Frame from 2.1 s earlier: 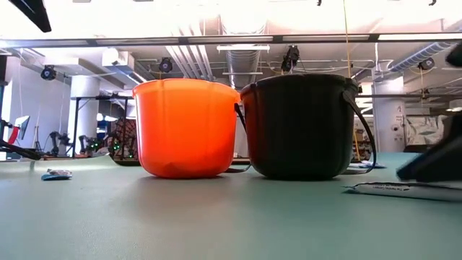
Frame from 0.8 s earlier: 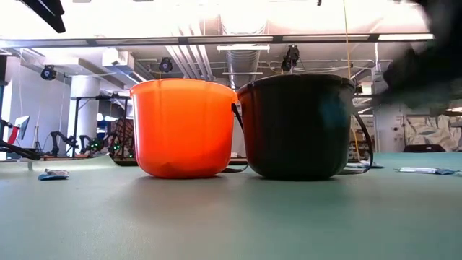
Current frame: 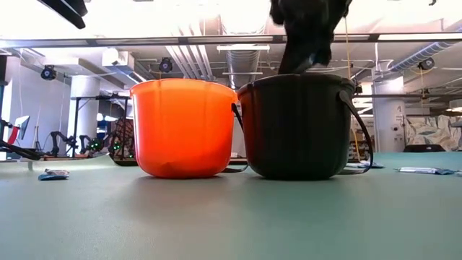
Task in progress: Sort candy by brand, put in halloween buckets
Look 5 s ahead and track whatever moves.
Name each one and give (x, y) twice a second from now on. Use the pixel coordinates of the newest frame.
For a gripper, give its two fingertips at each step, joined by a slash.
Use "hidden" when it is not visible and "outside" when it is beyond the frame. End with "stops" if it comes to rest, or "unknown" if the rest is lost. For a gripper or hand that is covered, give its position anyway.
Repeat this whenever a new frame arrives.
blue and white candy bar: (458, 173) (458, 173) (458, 173) (458, 173) hidden (454, 188) (454, 188) (454, 188) (453, 188) (453, 188) hidden
robot's left gripper: (83, 28)/(85, 16) (87, 27)/(91, 16) (90, 26)/(95, 16) (92, 24)/(97, 14) (86, 26)/(90, 13) (58, 30)/(56, 14) (56, 20)/outside (28, 25)/(15, 9) (19, 22)/(6, 8) outside outside
robot's right gripper: (285, 71)/(288, 76) (295, 63)/(302, 72) (443, 51)/(452, 57) outside outside outside outside outside outside outside outside

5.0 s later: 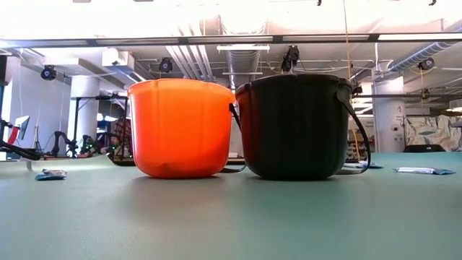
blue and white candy bar: (423, 170) (423, 170) (423, 170) (423, 170) (423, 170) (423, 170) (423, 170) (423, 170) (423, 170) (429, 172) (448, 173)
blue and white candy bar: (363, 165) (363, 165) (363, 165) (363, 165) (363, 165) (363, 165) (363, 165) (369, 166) (401, 166) (449, 174) (456, 178)
black bucket: (294, 126) (294, 126) (294, 126) (294, 126) (304, 126) (311, 126) stops
robot's left gripper: outside (13, 64)/(14, 54) outside outside outside outside/(1, 113) (0, 119)/(35, 113) (6, 119)/(42, 112) (15, 119)/(45, 112) (35, 116)/(58, 110) (36, 116)/(59, 109)
robot's right gripper: outside outside/(347, 3) (281, 61)/(285, 65) (294, 113)/(299, 115) (299, 98)/(310, 102) (317, 62)/(333, 68) (351, 128)/(360, 127) (357, 155)/(359, 155) (384, 160)/(386, 159) (431, 161)/(435, 161) outside

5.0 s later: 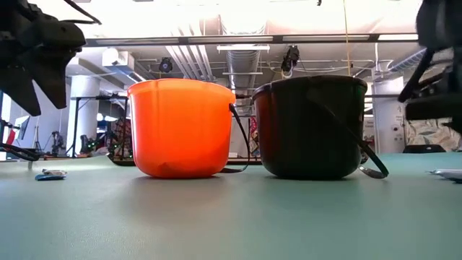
blue and white candy bar: (456, 178) (457, 179) (458, 182) hidden hidden hidden (448, 194) stops
robot's left gripper: (36, 116)/(59, 109) (45, 114)/(66, 108) (49, 113)/(71, 107) (52, 112)/(74, 106) (59, 111)/(83, 103) (66, 108)/(90, 99) (65, 108)/(90, 100) (75, 103)/(85, 89) (73, 31)/outside outside outside
robot's right gripper: outside (456, 143)/(459, 142) outside outside outside outside (444, 134)/(409, 139) (450, 118)/(407, 128) (444, 52)/(389, 77) outside/(436, 95) outside/(449, 122)

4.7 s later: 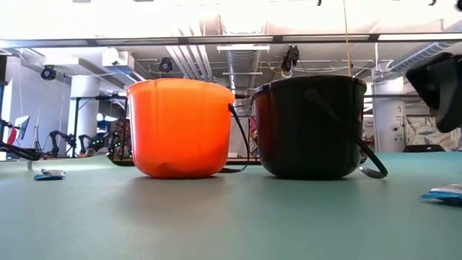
blue and white candy bar: (448, 194) (448, 194) (445, 192) (443, 189) (418, 116) (383, 7) hidden hidden hidden hidden hidden
robot's left gripper: outside outside outside outside (10, 21)/(9, 4) outside outside (1, 116)/outside (36, 113)/(46, 105) (37, 114)/(43, 110) (39, 113)/(46, 108)
robot's right gripper: outside/(441, 108) outside/(445, 148) outside/(428, 218) outside/(443, 226) (446, 98)/(419, 103) outside/(322, 5) (304, 86)/(304, 89) (302, 110)/(304, 112) (328, 21)/(328, 35) outside outside

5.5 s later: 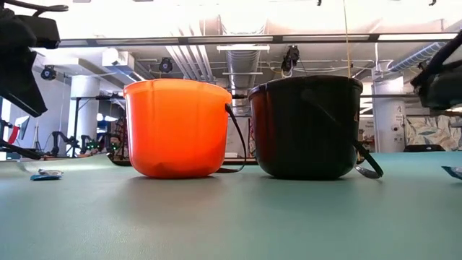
blue and white candy bar: (454, 172) hidden hidden hidden hidden hidden hidden hidden (346, 18) hidden hidden
robot's left gripper: (37, 116)/(41, 113) (32, 119)/(32, 116) (27, 118)/(27, 115) outside outside/(2, 119) outside/(13, 121) outside/(7, 121) outside outside outside (17, 160)/(11, 164)
robot's right gripper: outside outside outside outside outside outside outside outside (413, 71)/(391, 76) (294, 61)/(293, 65) (287, 103)/(286, 105)

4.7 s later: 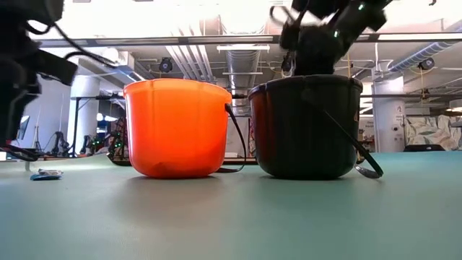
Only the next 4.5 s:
blue and white candy bar: (47, 175) (47, 175) (47, 175) (72, 184) (97, 193) (105, 198) (101, 201) (127, 200) (131, 201) (119, 201)
black bucket: (305, 126) (305, 126) (305, 126) (305, 126) (305, 126) (315, 126) (330, 126) (340, 126) (341, 126) (337, 126)
orange bucket: (177, 128) (177, 128) (177, 128) (177, 128) (177, 128) (185, 128) (199, 128) (208, 128) hidden hidden
robot's left gripper: (5, 141)/outside (14, 170)/(8, 177) (34, 157)/(34, 160) (59, 171)/(59, 171) (73, 185)/(73, 185) (88, 184)/(88, 184) (23, 229)/(23, 229) (93, 175)/(93, 175) outside outside
robot's right gripper: (286, 91)/(286, 94) (282, 99)/(282, 102) (285, 23)/(292, 34) outside outside outside outside (280, 47)/(286, 78) (142, 164)/(175, 166) (148, 223)/(164, 214)

